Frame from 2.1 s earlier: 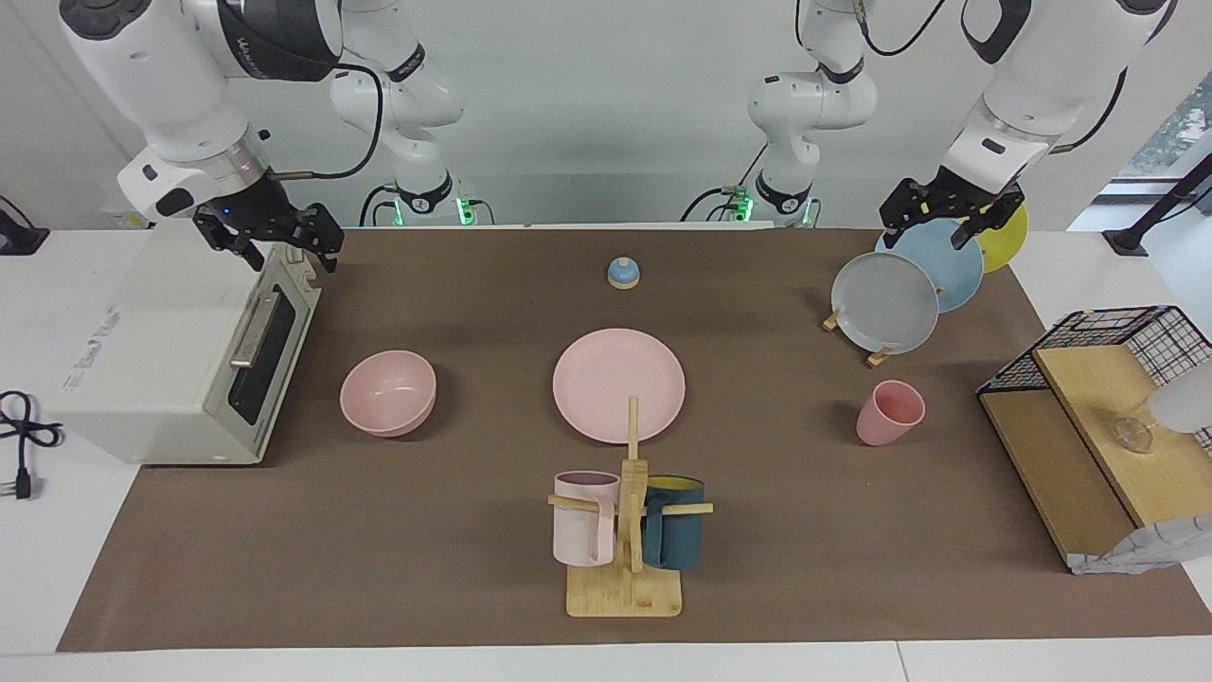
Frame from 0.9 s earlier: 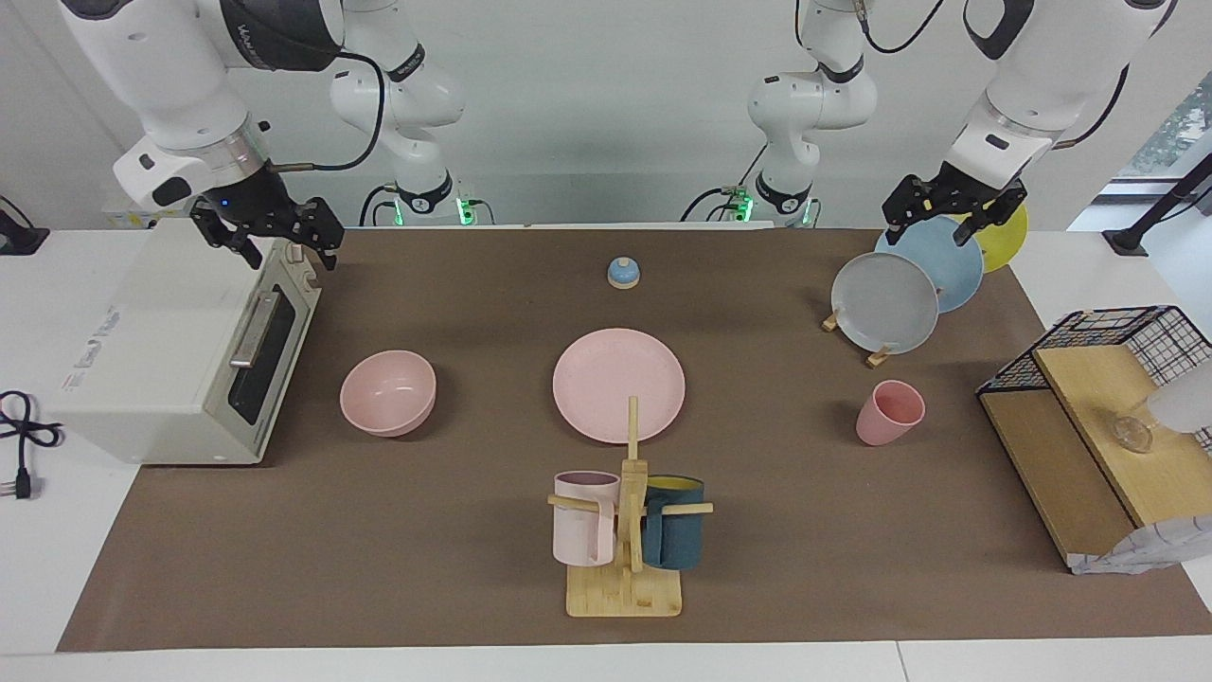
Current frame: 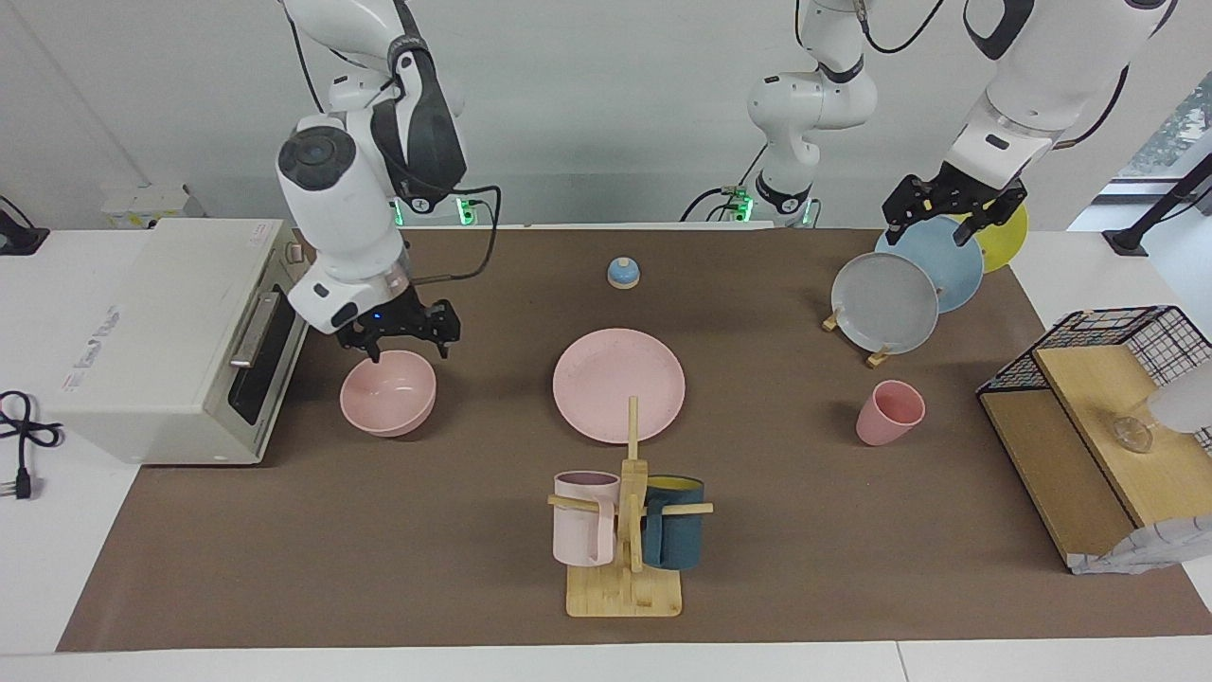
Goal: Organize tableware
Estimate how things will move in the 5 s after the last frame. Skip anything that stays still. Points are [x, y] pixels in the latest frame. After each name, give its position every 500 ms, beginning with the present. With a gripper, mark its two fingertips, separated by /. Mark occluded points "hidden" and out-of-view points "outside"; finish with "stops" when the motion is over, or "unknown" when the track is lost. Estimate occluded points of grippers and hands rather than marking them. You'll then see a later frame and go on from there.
pink bowl: [388, 392] [388, 392] [388, 392] [388, 392] [395, 390] [489, 366] [578, 360] [620, 362] [610, 372] stops
robot's left gripper: [895, 240]/[957, 240] [895, 240]/[957, 240] [895, 240]/[957, 240] [895, 240]/[957, 240] [895, 240]/[957, 240] [895, 240]/[957, 240] [895, 240]/[957, 240] [894, 258]/[956, 258] [854, 386]/[909, 384] [842, 404]/[894, 397] [842, 411]/[873, 406]
robot's right gripper: [377, 357]/[439, 353] [402, 388]/[458, 386] [406, 388]/[459, 386] [412, 390]/[449, 387] [432, 384]/[434, 384] [524, 363]/[526, 362] [652, 361]/[654, 361] [654, 368]/[657, 368] [649, 375]/[654, 375] [611, 363]/[650, 366] [419, 328]/[488, 332]

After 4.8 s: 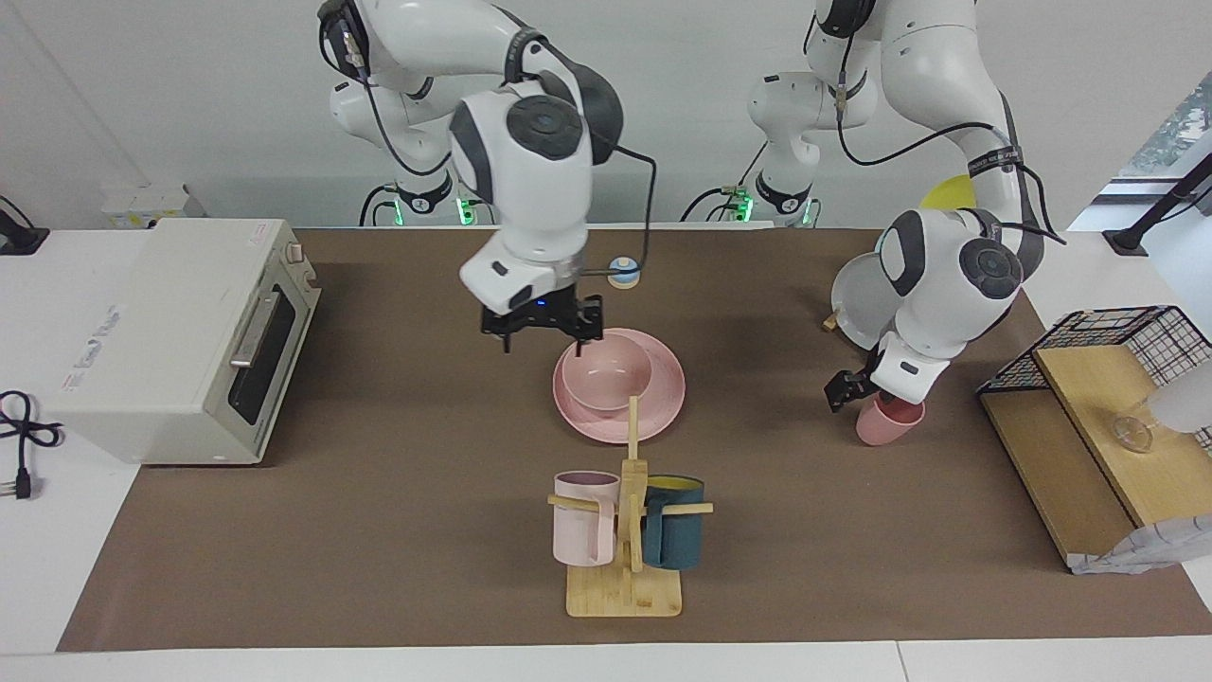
pink cup: [890, 413] [883, 411] [882, 383] [748, 338] [651, 340] [621, 351] [610, 360] stops
robot's left gripper: [836, 410]/[882, 402] [861, 412]/[865, 412] [869, 383]/[872, 383] [722, 329]/[725, 328] [617, 342]/[620, 341] [601, 355]/[604, 354] [587, 364]/[590, 363] [586, 373]/[589, 372] [580, 379]/[598, 371] [590, 370]/[639, 348] [702, 352]/[755, 330]
robot's right gripper: [507, 348]/[572, 353] [313, 291]/[386, 297] [280, 267]/[350, 275] [226, 272]/[299, 272] [235, 266]/[307, 265] [234, 270]/[305, 269] [231, 272]/[303, 271] [221, 270]/[293, 271] stops

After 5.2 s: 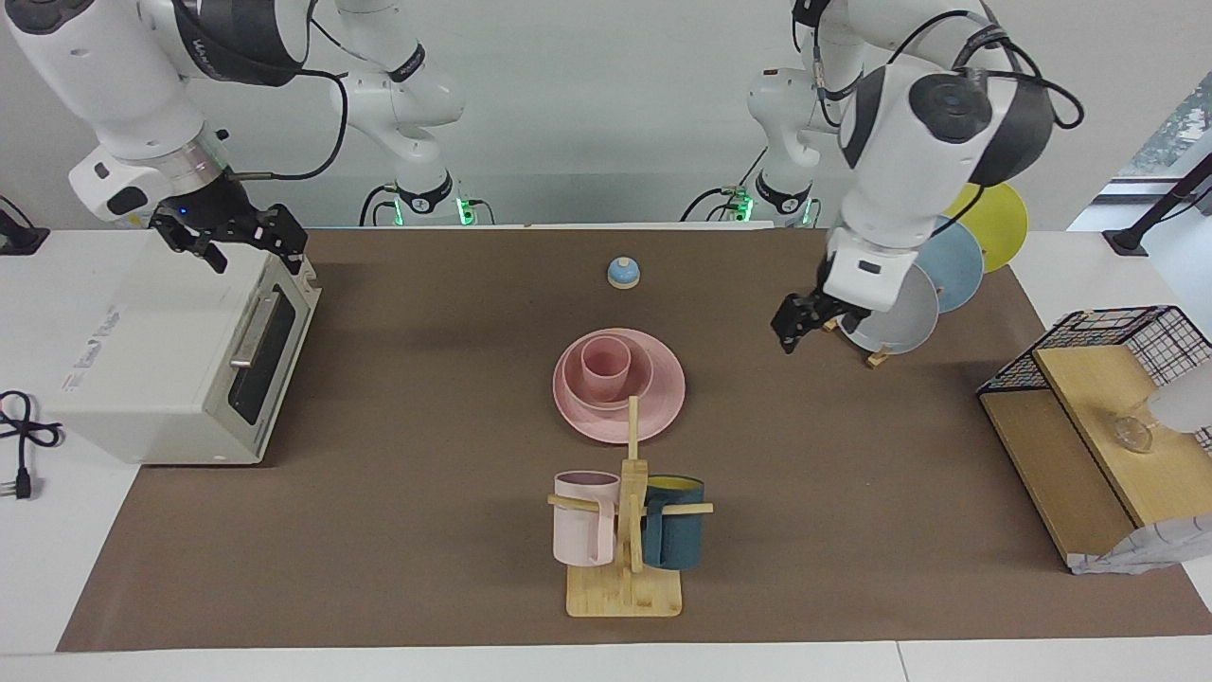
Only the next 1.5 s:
robot's left gripper: [785, 349]/[840, 330] [910, 319]/[970, 311] [891, 260]/[950, 254] [900, 240]/[960, 234]

